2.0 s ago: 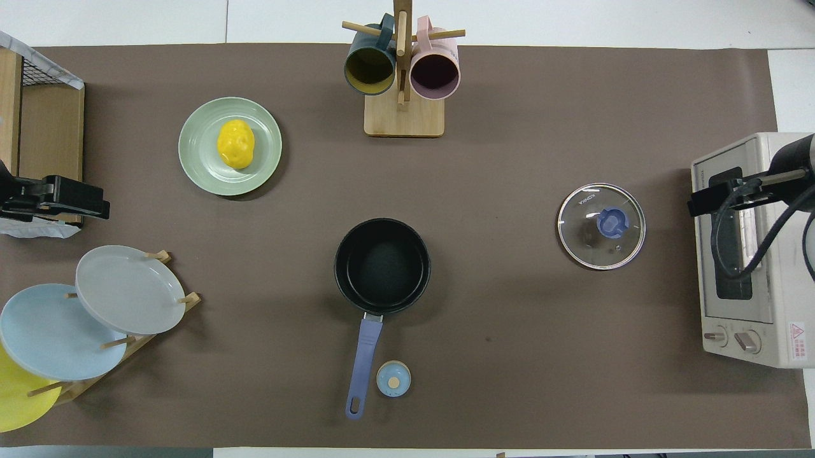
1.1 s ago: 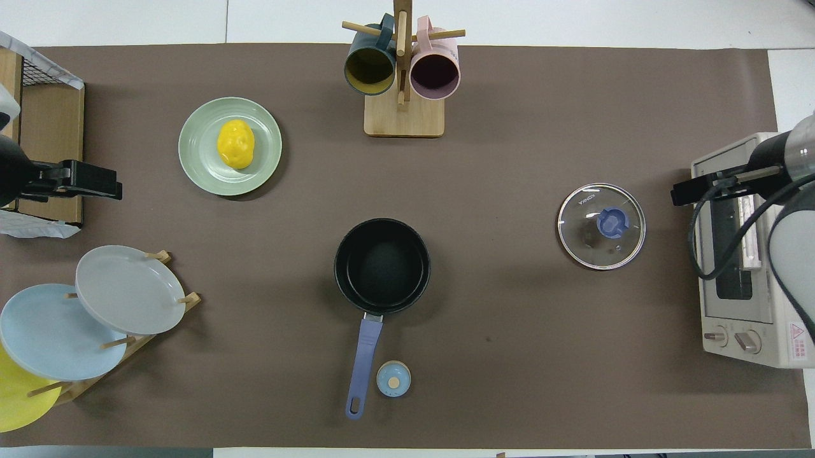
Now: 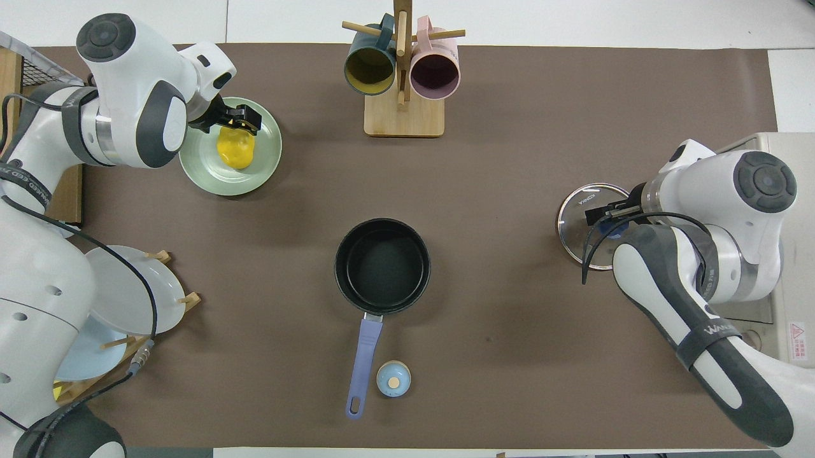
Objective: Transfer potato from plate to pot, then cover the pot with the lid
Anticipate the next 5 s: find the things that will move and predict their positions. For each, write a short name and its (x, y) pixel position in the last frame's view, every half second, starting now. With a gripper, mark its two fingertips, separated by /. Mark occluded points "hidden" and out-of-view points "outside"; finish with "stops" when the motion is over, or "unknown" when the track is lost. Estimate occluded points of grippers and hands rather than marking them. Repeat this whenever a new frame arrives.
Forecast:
yellow potato: (236, 144) (236, 144) (233, 144) (353, 237) (381, 277) (383, 283) hidden (383, 284) stops
glass lid with blue knob: (601, 226) (601, 226) (601, 226) (606, 214) (606, 212) (606, 214) (582, 212) (532, 216) (480, 223) (415, 238) hidden
robot's left gripper: (252, 128)/(209, 127) (249, 136)/(220, 135) (244, 121)/(210, 126) (371, 217)/(336, 224) (393, 262)/(361, 266) (400, 272)/(369, 275) (401, 273)/(370, 275) (369, 242)/(316, 246) (184, 211)/(120, 215) (100, 199)/(26, 205) (97, 201)/(23, 206)
robot's right gripper: (635, 207)/(591, 216) (631, 213)/(588, 223) (622, 215)/(593, 222) (627, 198)/(595, 207) (630, 195)/(596, 205) (630, 196)/(597, 206) (607, 193)/(573, 203) (554, 201)/(519, 210) (502, 211)/(465, 216) (419, 230)/(382, 235) (394, 244)/(359, 249)

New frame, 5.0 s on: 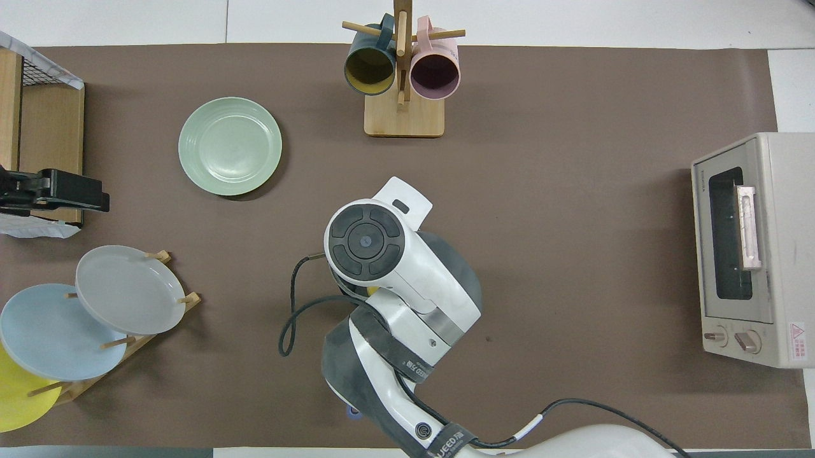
robot's right gripper: (394, 244)/(359, 249) (398, 248)/(364, 254) (397, 258)/(363, 264) (400, 257)/(364, 262) (413, 243)/(360, 249) (559, 174)/(494, 179) (706, 185)/(634, 193) (745, 208)/(673, 214) (760, 208)/(688, 212) (766, 200)/(693, 204) (767, 201)/(694, 206)

